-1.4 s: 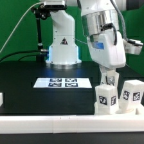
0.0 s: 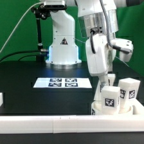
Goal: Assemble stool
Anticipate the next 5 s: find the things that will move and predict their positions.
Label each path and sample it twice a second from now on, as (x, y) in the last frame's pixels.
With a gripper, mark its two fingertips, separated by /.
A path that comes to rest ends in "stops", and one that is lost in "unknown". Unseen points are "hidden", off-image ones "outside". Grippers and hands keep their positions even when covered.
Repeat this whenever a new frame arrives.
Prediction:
white tagged stool leg: (104, 89) (103, 89) (102, 89) (102, 89) (102, 89) (102, 89) (102, 89) (101, 90) (101, 93) (102, 94) (102, 95)
white tagged stool leg: (111, 101) (111, 101) (111, 101) (111, 101) (111, 101) (111, 101) (111, 101) (113, 102) (121, 101) (128, 100) (130, 100)
white tagged stool leg: (128, 93) (127, 93) (127, 93) (127, 93) (127, 93) (127, 93) (127, 93) (125, 93) (119, 91) (116, 91) (117, 90)
gripper: (109, 79)/(107, 86) (108, 68)/(120, 72) (98, 70)/(122, 70) (97, 72)/(124, 69) (102, 75)/(121, 69) (101, 77)/(113, 70) (101, 86)/(109, 79) (100, 84)/(108, 81) (93, 88)/(104, 86) (98, 89)/(112, 88) (96, 90)/(111, 90)

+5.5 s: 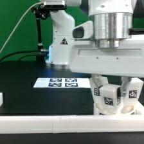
white tagged stool leg: (111, 99) (122, 99) (122, 99) (122, 99) (122, 99) (122, 99) (122, 99) (122, 99) (122, 99) (121, 98) (122, 98)
white tagged stool leg: (132, 94) (122, 91) stops
white tagged stool leg: (99, 92) (100, 95) (100, 95) (100, 95) (100, 95) (100, 95) (100, 95) (100, 95) (100, 95) stops
gripper: (107, 94)/(121, 96) (117, 93)/(127, 96) (118, 92)/(124, 95) (116, 81)/(134, 85) (113, 79)/(141, 79) (110, 84)/(140, 81) (113, 84)/(133, 79) (122, 87)/(131, 80) (124, 99)/(128, 90) (124, 98)/(129, 93) (121, 98)/(132, 96)

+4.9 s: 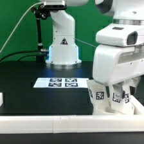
white tagged stool leg: (121, 98) (127, 99) (127, 99) (128, 100) stops
gripper: (122, 98)/(130, 95) (121, 97)/(135, 97) (120, 97)/(136, 98) (121, 95)/(131, 99) (122, 95)/(129, 100) (120, 86)/(143, 89) (123, 80)/outside (126, 82)/outside (128, 84)/outside (137, 90)/(136, 83) (141, 92)/(130, 83)

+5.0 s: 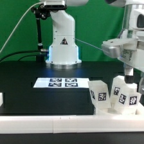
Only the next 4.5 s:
white tagged stool leg: (128, 100) (128, 100) (128, 100) (128, 100) (129, 100) (126, 100) (123, 101) (114, 100) (107, 100) (108, 100)
white tagged stool leg: (120, 91) (120, 91) (120, 90) (119, 90) (120, 91) (121, 91) (125, 91) (131, 94) (133, 97) (132, 96)
white tagged stool leg: (100, 96) (100, 96) (100, 96) (100, 96) (100, 95) (99, 94) (99, 92) (103, 89) (107, 88) (104, 90)
gripper: (141, 92)/(130, 83) (143, 87)/(131, 79) (136, 96)/(126, 85) (133, 95)/(128, 88) (129, 94)/(131, 90) (121, 93)/(133, 91) (116, 91)/(131, 92) (109, 91)/(124, 94) (104, 89)/(116, 94) (103, 80)/(126, 86)

